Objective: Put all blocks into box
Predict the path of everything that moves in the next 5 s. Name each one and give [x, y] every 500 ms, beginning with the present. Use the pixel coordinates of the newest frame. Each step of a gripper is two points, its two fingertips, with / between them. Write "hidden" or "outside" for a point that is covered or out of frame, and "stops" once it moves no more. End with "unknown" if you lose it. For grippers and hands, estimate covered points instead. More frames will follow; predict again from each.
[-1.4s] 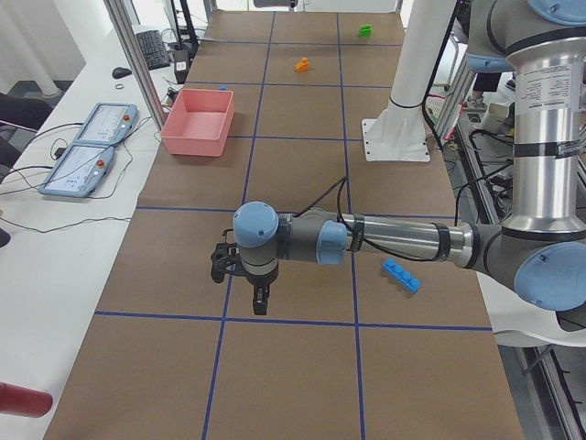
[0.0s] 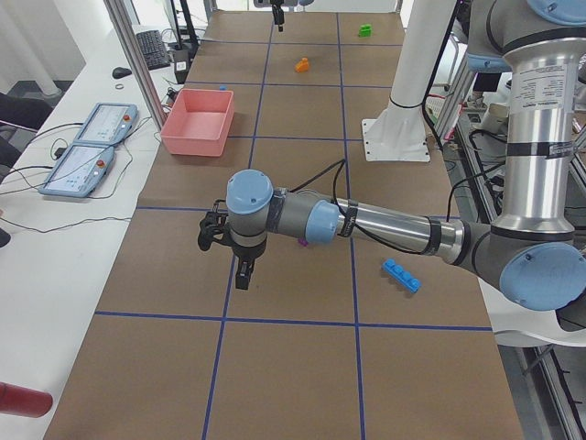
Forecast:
orange block: [302, 65] [302, 65] [302, 65] [302, 65] [301, 66] [300, 65] [293, 53] [282, 36] [271, 20] [261, 4] hidden
robot's left gripper: [245, 284]/[253, 253] [250, 269]/[256, 240] [251, 262]/[258, 233] [251, 259]/[258, 230] [251, 257]/[258, 228] [251, 252]/[259, 223] [259, 229]/[270, 204] [280, 212]/[287, 188] [300, 214]/[296, 194] [304, 225]/[295, 206] [310, 237]/[299, 219]
robot's right gripper: [281, 32]/[277, 26] [292, 58]/[284, 50] [303, 65]/[295, 58] [306, 67]/[299, 59] [308, 68]/[301, 61] [306, 67]/[304, 64] [298, 54]/[296, 51] [290, 44]/[289, 41] [280, 30]/[279, 28] [266, 6]/[265, 5] outside

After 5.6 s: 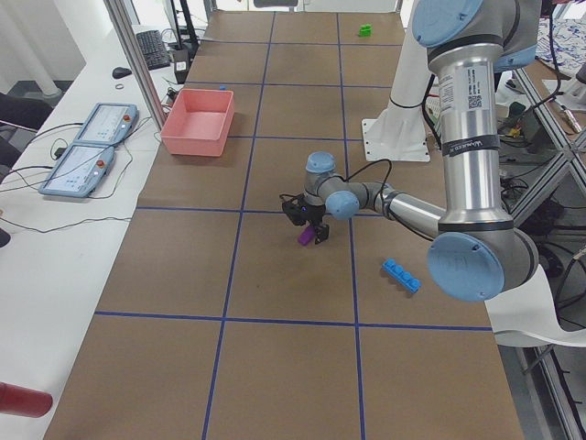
orange block: hidden hidden [216, 17] [207, 34] [202, 59] [199, 86] [195, 113] stops
purple block: [309, 233] [309, 233] [309, 230] [307, 217] [303, 196] [298, 173] [292, 150] [280, 118] [254, 105] [234, 102] [214, 99]
robot's left gripper: [317, 243]/[303, 226] [321, 238]/[308, 222] [316, 231]/[311, 225] [316, 218]/[311, 212] [316, 201]/[312, 194] [314, 183]/[310, 176] [303, 155]/[299, 148] [289, 120]/[286, 112] [264, 108]/[260, 100] [236, 97]/[232, 90] [218, 98]/[214, 91]
robot's right gripper: outside [230, 8]/[229, 6] [223, 18]/[222, 16] [214, 35]/[213, 33] [199, 68]/[198, 65] [196, 91]/[195, 87] [197, 96]/[195, 89] [197, 85]/[194, 75] [211, 70]/[206, 61] [218, 76]/[212, 67] [223, 83]/[216, 74]

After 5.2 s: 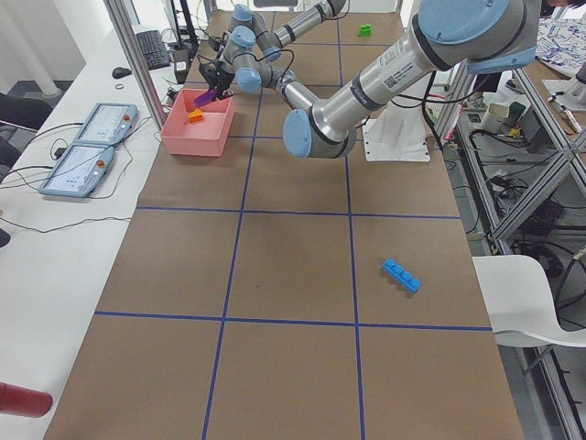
purple block: [206, 98] [203, 101] [201, 104] [202, 112] [204, 120] [205, 128] stops
small blue block: hidden hidden hidden hidden hidden [218, 84] [211, 70] [205, 76] [199, 82] [200, 95] [204, 114]
robot's left gripper: [215, 101]/[210, 95] [211, 106]/[206, 100] [209, 107]/[204, 101] [213, 109]/[202, 94] [214, 103]/[202, 86] [221, 93]/[209, 76] [236, 90]/[225, 75] [254, 118]/[247, 102] [269, 136]/[267, 119] [287, 159]/[289, 142] [314, 187]/[319, 171]
robot's right gripper: [225, 85]/[218, 76] [228, 92]/[221, 82] [230, 96]/[223, 86] [227, 98]/[220, 89] [225, 98]/[220, 91] [219, 89]/[217, 85] [210, 71]/[208, 69] [197, 64]/[196, 62] [194, 81]/[194, 77] [199, 94]/[199, 89] [200, 94]/[199, 84]

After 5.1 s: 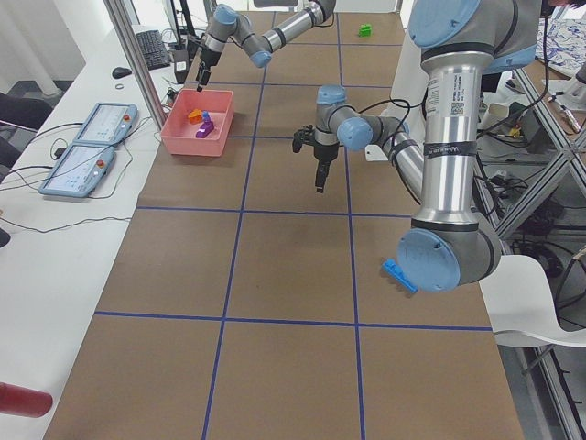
long blue block: [401, 276] [401, 276] [401, 276] [401, 276] [401, 276] [401, 275] [402, 274] [403, 273] [403, 267] [402, 247] [389, 219]
robot's left gripper: [318, 191]/[324, 174] [340, 220]/[350, 204] [355, 255]/[368, 237] [371, 275]/[382, 255] [387, 276]/[397, 256] [397, 278]/[406, 258] [401, 280]/[410, 261] [403, 280]/[409, 266] [404, 273]/[407, 266] [405, 255]/[407, 248] [399, 221]/[400, 213]
robot's right gripper: [199, 93]/[198, 83] [206, 83]/[204, 75] [216, 69]/[214, 63] [233, 50]/[233, 45] [248, 40]/[248, 34] [255, 33]/[255, 27] [265, 30]/[264, 24] [273, 26]/[271, 20] [279, 23]/[277, 17] [288, 21]/[284, 14] [299, 23]/[295, 16]

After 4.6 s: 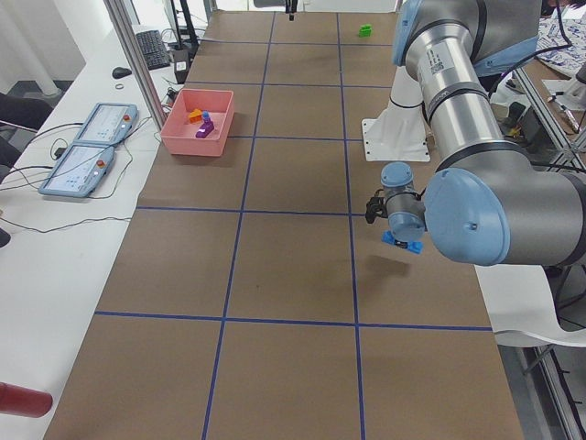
long blue block: [402, 242] [385, 211] [367, 180] [345, 154] [322, 130] [313, 124] [305, 119] [298, 111] [289, 99] [274, 89] [258, 79]
robot's left gripper: [404, 247]/[406, 239] [394, 213]/[395, 205] [373, 184]/[375, 175] [350, 158]/[351, 150] [323, 134]/[324, 126] [311, 128]/[312, 119] [306, 122]/[307, 114] [304, 119]/[305, 111] [294, 105]/[295, 96] [270, 92]/[270, 84] [258, 84]/[258, 76]
robot's right gripper: [291, 22]/[288, 15] [303, 24]/[298, 16] [317, 25]/[313, 16] [332, 27]/[326, 19] [347, 30]/[341, 23] [356, 30]/[350, 23] [361, 29]/[355, 23] [363, 31]/[357, 25] [364, 32]/[359, 27] stops

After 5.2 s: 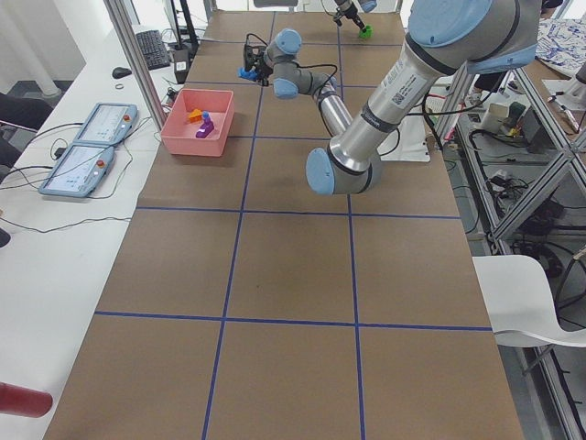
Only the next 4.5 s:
long blue block: [251, 74] [237, 80] [222, 85] [209, 92] [199, 108] [189, 125] [184, 134] stops
green block: [364, 32] [362, 26] [359, 21] [356, 16] hidden hidden hidden [258, 1] [235, 24] [206, 54]
robot's left gripper: [255, 81]/[255, 73] [243, 74]/[243, 66] [230, 79]/[228, 71] [211, 97]/[207, 90] [197, 114]/[192, 107] [211, 115]/[197, 98] [216, 107]/[200, 90] [219, 113]/[204, 96] [225, 146]/[214, 129] [235, 173]/[228, 156]
robot's right gripper: [366, 32]/[364, 30] [366, 31]/[364, 29] [369, 25]/[366, 23] [355, 15]/[353, 12] [339, 5]/[338, 1] outside outside outside [231, 21]/[231, 19] [206, 55]/[206, 53]

